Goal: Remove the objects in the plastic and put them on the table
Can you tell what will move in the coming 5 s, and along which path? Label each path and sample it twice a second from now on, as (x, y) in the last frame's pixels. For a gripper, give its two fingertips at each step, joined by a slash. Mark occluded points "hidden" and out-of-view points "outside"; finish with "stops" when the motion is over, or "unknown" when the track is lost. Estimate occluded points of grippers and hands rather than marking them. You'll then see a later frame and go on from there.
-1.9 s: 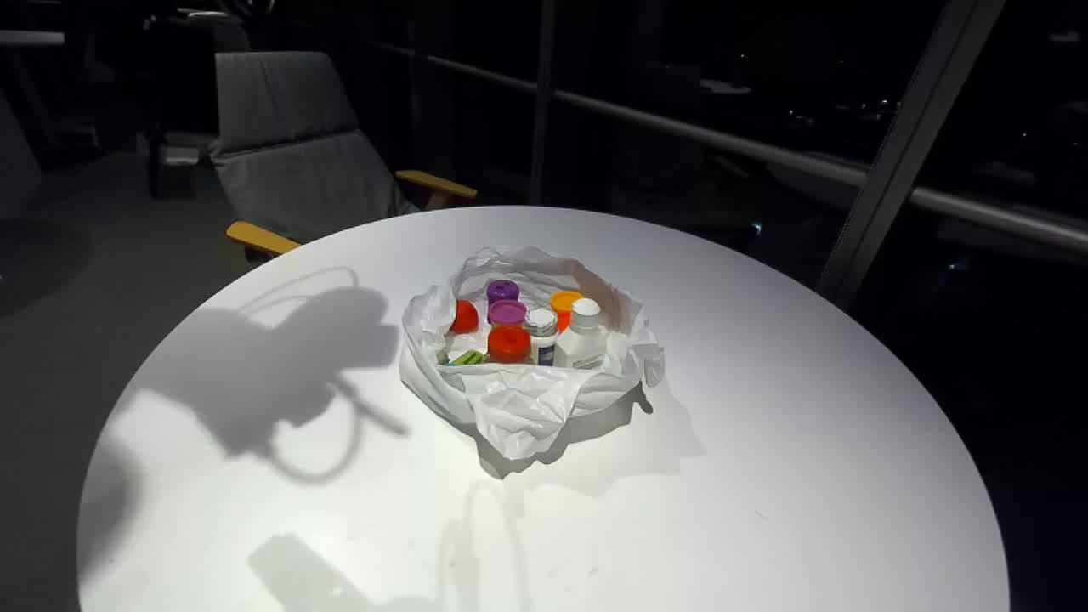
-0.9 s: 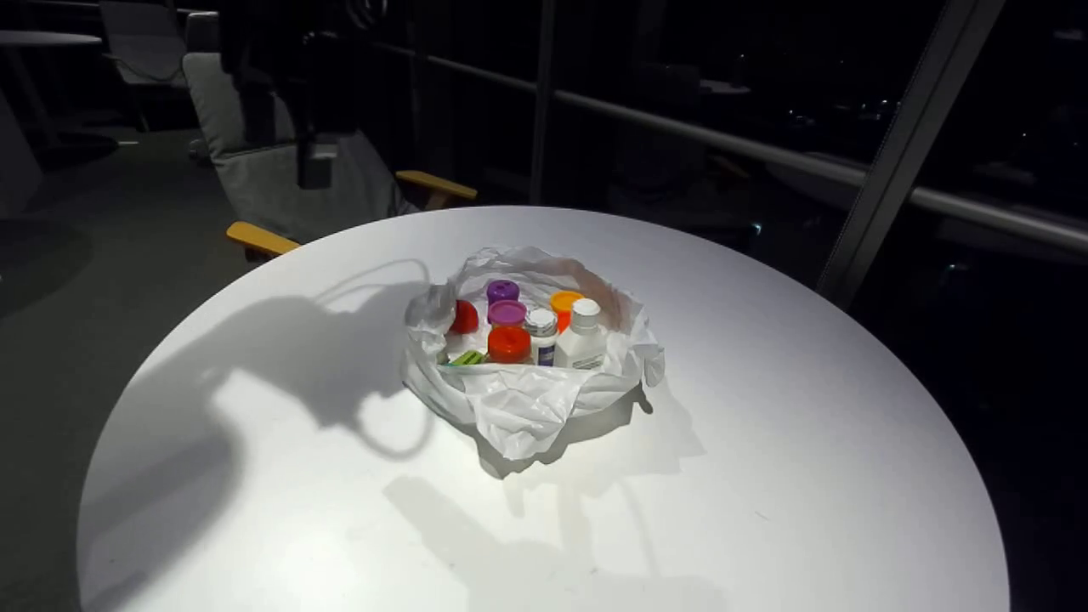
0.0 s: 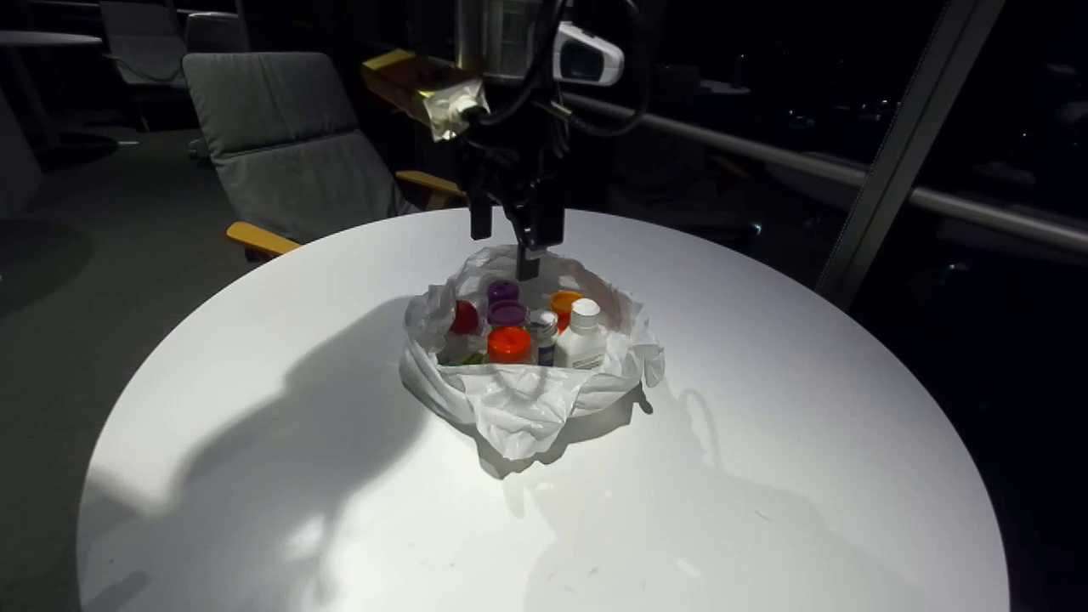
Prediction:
white square plastic bottle: (583, 342) (583, 342) (583, 342) (583, 342) (580, 338) (556, 263) (566, 285) (572, 328) (576, 456) (604, 487) (604, 486)
gripper: (529, 278)/(485, 241) (579, 298)/(536, 261) (601, 320)/(560, 282) (590, 333)/(566, 308) (583, 326)/(570, 310) (558, 237)/(545, 223) (538, 187)/(528, 170) (560, 303)/(553, 273) (562, 451)/(555, 417) (592, 469)/(581, 426) (603, 429)/(582, 347)

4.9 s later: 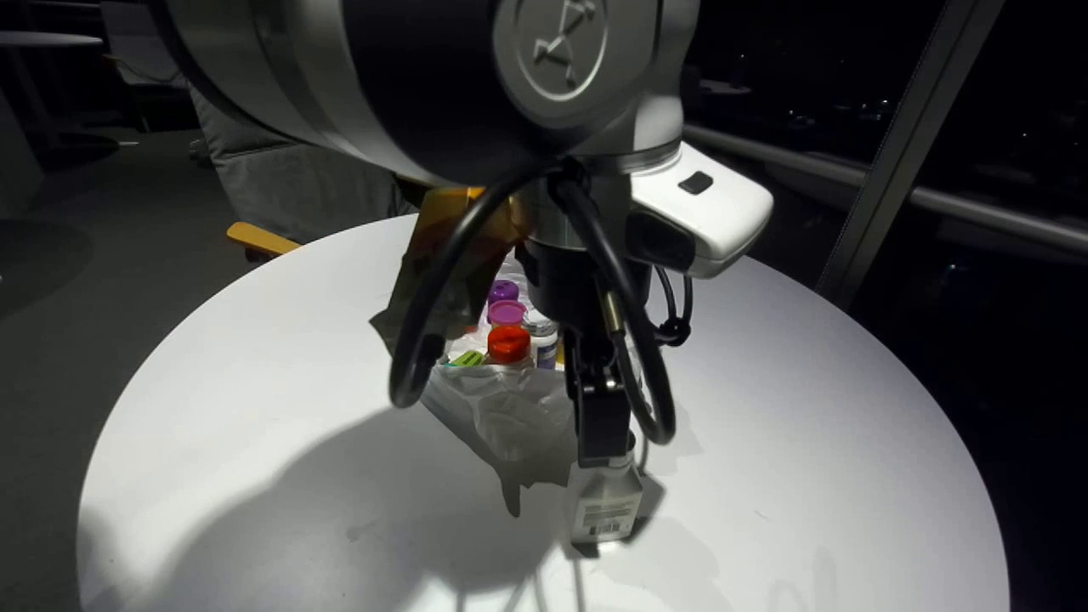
spice jar with red lid: (508, 372) (508, 372) (508, 372) (508, 372) (508, 372) (508, 372) (505, 371) (478, 333) (415, 268) (367, 288) (403, 393)
gripper: (594, 460)/(578, 383) (574, 276)/(541, 220) (530, 278)/(487, 246) (538, 318)/(483, 289) (527, 338)/(469, 305) (531, 359)/(473, 325) (524, 354)/(494, 335) (511, 331)/(482, 314) (422, 227)/(398, 207) (373, 259)/(359, 227) (423, 385)/(413, 349)

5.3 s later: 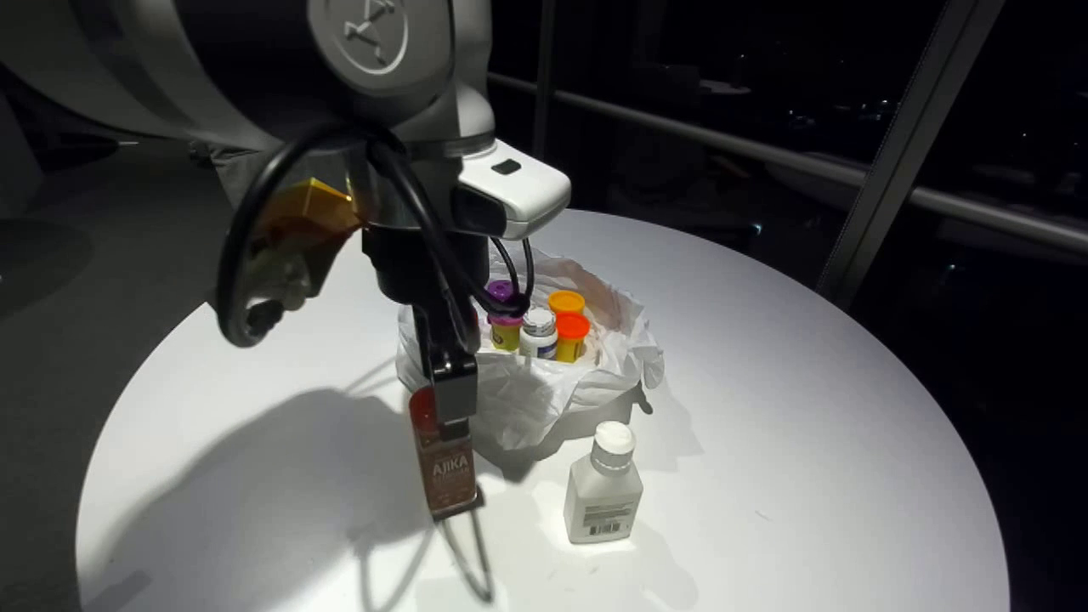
white pill bottle with blue label: (539, 342) (539, 342) (539, 342) (539, 342) (539, 342) (541, 342) (539, 335) (506, 300) (424, 296) (360, 374) (351, 415)
gripper: (456, 432)/(445, 396) (463, 433)/(448, 382) (487, 310)/(455, 262) (520, 311)/(480, 274) (553, 329)/(513, 296) (560, 338)/(531, 313) (554, 340)/(537, 322) (534, 286)/(519, 269) (432, 271)/(419, 252) (372, 364)/(361, 341) (364, 416)/(350, 380)

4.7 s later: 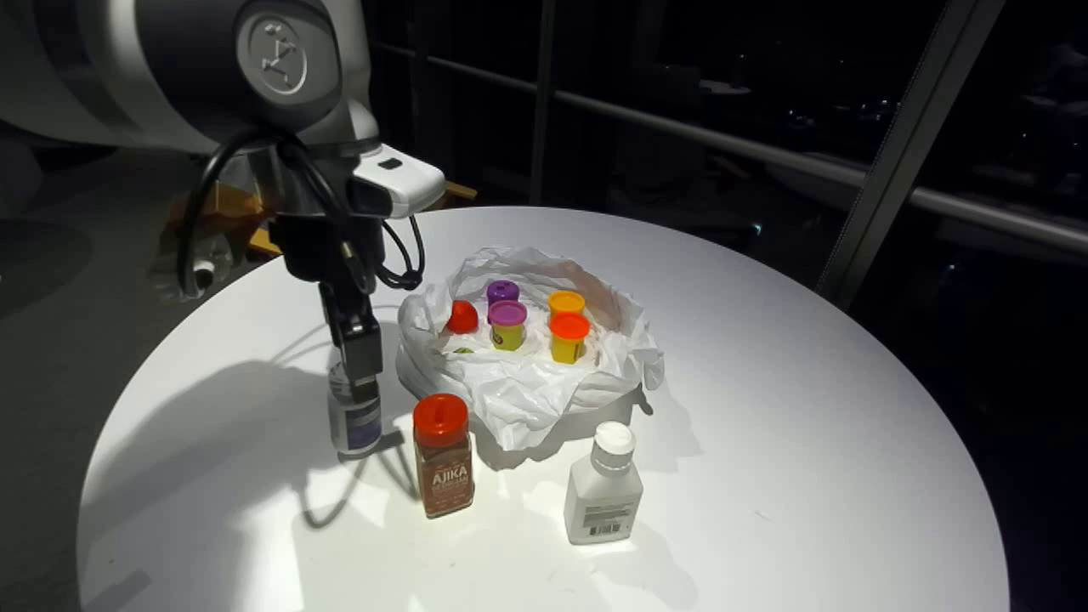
yellow tub with purple lid: (507, 326) (507, 326) (507, 326) (507, 326) (507, 326) (507, 326) (499, 323) (440, 314) (382, 305) (339, 314) (346, 337)
gripper: (367, 394)/(357, 370) (380, 385)/(359, 340) (454, 278)/(417, 242) (505, 336)/(465, 305) (518, 332)/(479, 305) (522, 333)/(488, 311) (520, 332)/(499, 319) (486, 288)/(466, 276) (362, 246)/(342, 235) (353, 326)/(336, 311) (356, 342)/(334, 318)

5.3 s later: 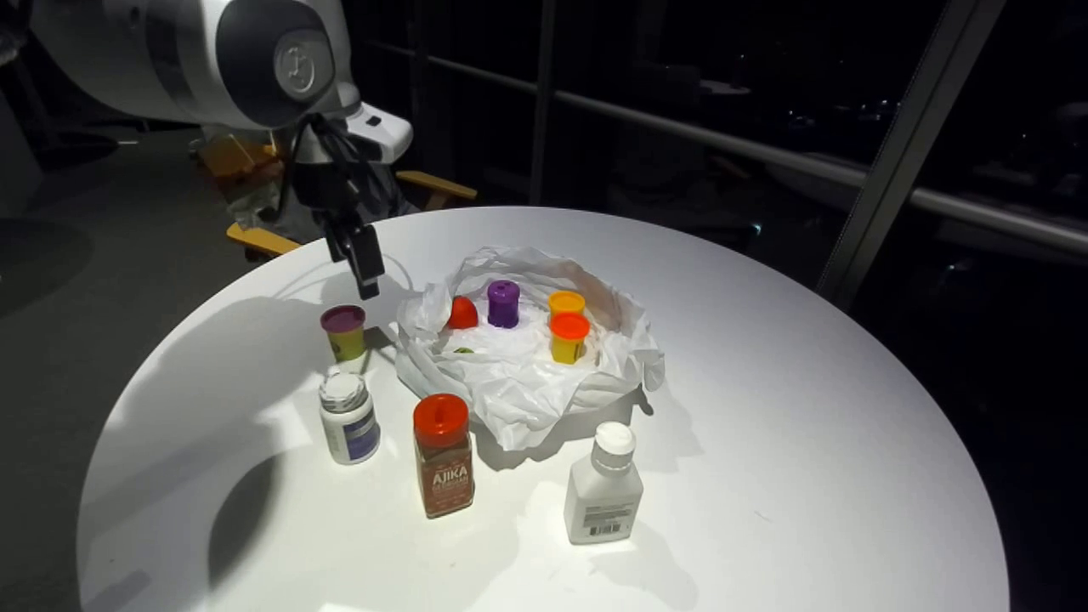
gripper: (369, 295)/(341, 262) (458, 257)/(434, 218) (506, 327)/(479, 287) (516, 343)/(483, 309) (522, 351)/(487, 319) (499, 350)/(467, 316) (505, 353)/(473, 319) (536, 346)/(499, 316) (570, 336)/(531, 309) (586, 351)/(547, 324) (578, 348)/(556, 332)

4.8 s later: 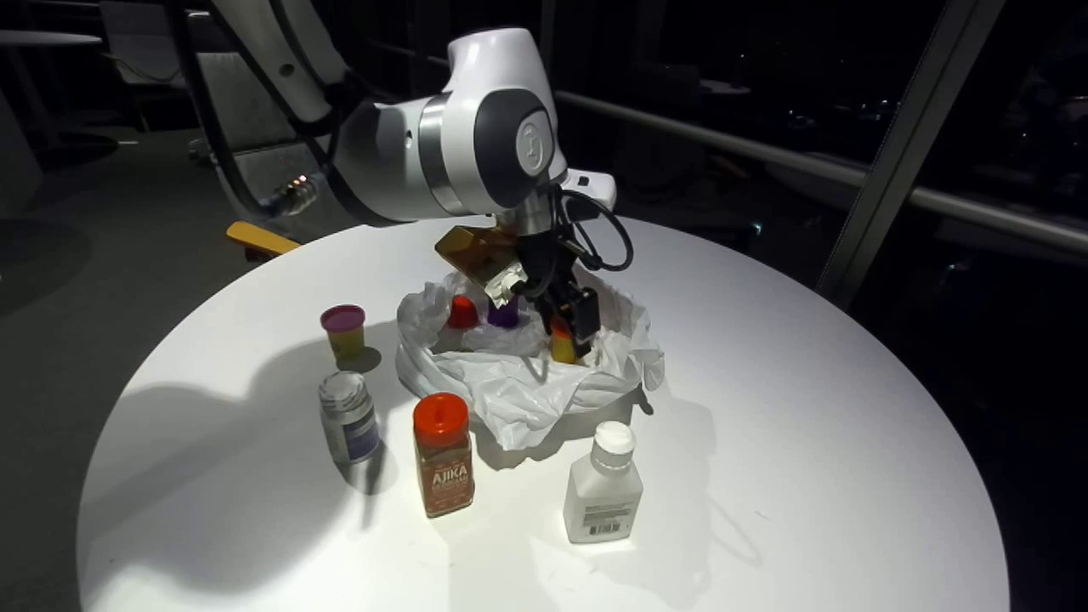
yellow tub with red-orange lid: (569, 338) (565, 335) (515, 290) (411, 278) (368, 312) (341, 356) (330, 372) stops
gripper: (583, 353)/(554, 333) (575, 344)/(553, 329) (531, 297)/(511, 287) (416, 266)/(398, 262) (364, 350)/(345, 343) (346, 383)/(321, 373) (352, 360)/(308, 347) (397, 301)/(351, 284) (460, 281)/(421, 260) (489, 296)/(451, 276) (499, 297)/(463, 276)

